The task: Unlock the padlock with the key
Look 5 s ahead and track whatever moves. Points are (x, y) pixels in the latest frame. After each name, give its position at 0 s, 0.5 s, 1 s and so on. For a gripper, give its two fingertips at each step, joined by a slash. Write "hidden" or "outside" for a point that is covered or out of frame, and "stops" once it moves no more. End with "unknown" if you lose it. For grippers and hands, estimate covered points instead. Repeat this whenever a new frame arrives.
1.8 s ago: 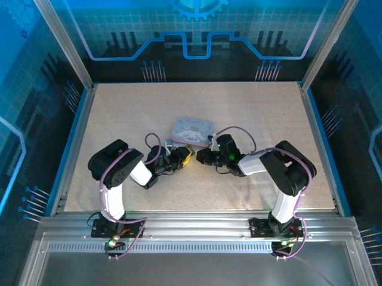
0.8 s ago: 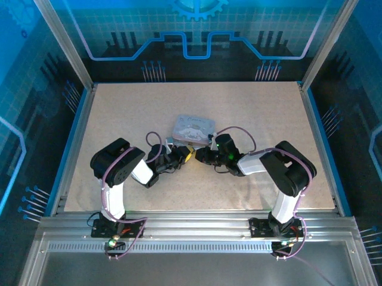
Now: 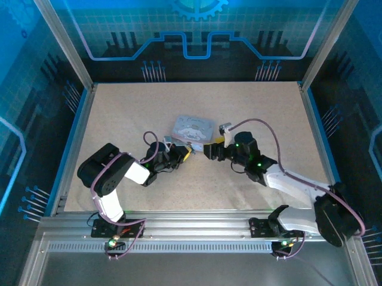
robot's right gripper: (204, 145)/(215, 140) (202, 163)/(210, 149) (197, 162)/(202, 150) (195, 158)/(197, 151) (195, 157)/(196, 153) stops

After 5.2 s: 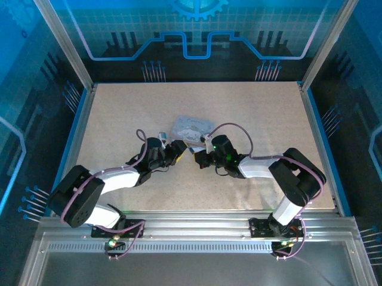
robot's left gripper: (182, 152)/(187, 146) (170, 152)/(179, 145) (162, 152)/(172, 144) (160, 147)/(171, 140) (165, 137)/(177, 131) (168, 141)/(177, 136) (169, 143)/(177, 139) stops
robot's right gripper: (195, 155)/(195, 155) (196, 158)/(196, 158) (197, 159)/(197, 159) (198, 159)/(202, 160) (195, 153)/(203, 154) (194, 145)/(203, 145) (197, 142)/(205, 142) (193, 148)/(201, 147) (189, 146)/(196, 146) stops

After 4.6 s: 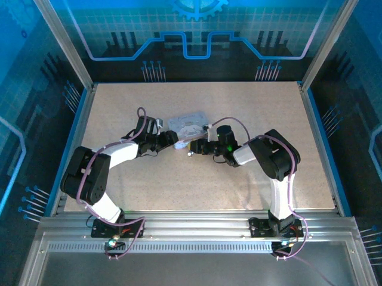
small blue padlock: (191, 151) (191, 151) (192, 150) (192, 150) (192, 150) (192, 149) (191, 148) (192, 148) (194, 148) (196, 147) (197, 146)
robot's right gripper: (188, 146)/(193, 145) (190, 145)/(194, 145) (193, 146)/(195, 146) (194, 147)/(195, 147) (193, 146)/(195, 146) (192, 144)/(194, 144) (192, 144)/(193, 144) (194, 144)/(194, 144) (196, 144)/(196, 144) (198, 143)/(198, 143) (199, 142)/(199, 142)

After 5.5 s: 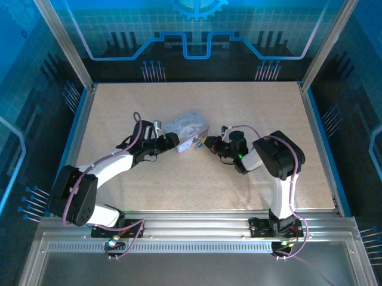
small blue padlock: (199, 144) (205, 143) (214, 163) (221, 177) (222, 184) stops
small silver key: (196, 148) (202, 147) (213, 169) (222, 183) (222, 189) stops
robot's left gripper: (167, 145)/(178, 140) (151, 141)/(165, 136) (142, 142)/(159, 137) (142, 145)/(159, 140) (142, 145)/(159, 140) (142, 145)/(159, 140) (142, 145)/(159, 140) (141, 145)/(158, 139) (140, 145)/(156, 139) (135, 146)/(153, 140) (123, 141)/(143, 135)
robot's right gripper: (203, 140)/(203, 140) (208, 138)/(208, 138) (215, 159)/(215, 159) (225, 174)/(225, 174) (223, 181)/(223, 181) (219, 182)/(219, 182) (218, 182)/(219, 181) (217, 176)/(221, 175) (224, 159)/(232, 157) (232, 149)/(249, 146) (243, 140)/(263, 140)

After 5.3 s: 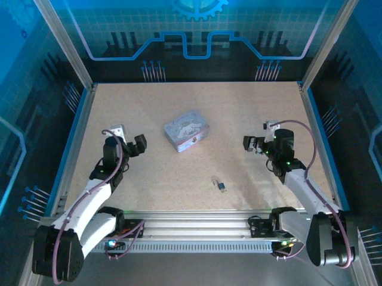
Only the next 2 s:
robot's left gripper: (119, 141)/(139, 136) (117, 138)/(138, 135) (118, 137)/(139, 135) (124, 138)/(143, 138) (125, 132)/(145, 132)

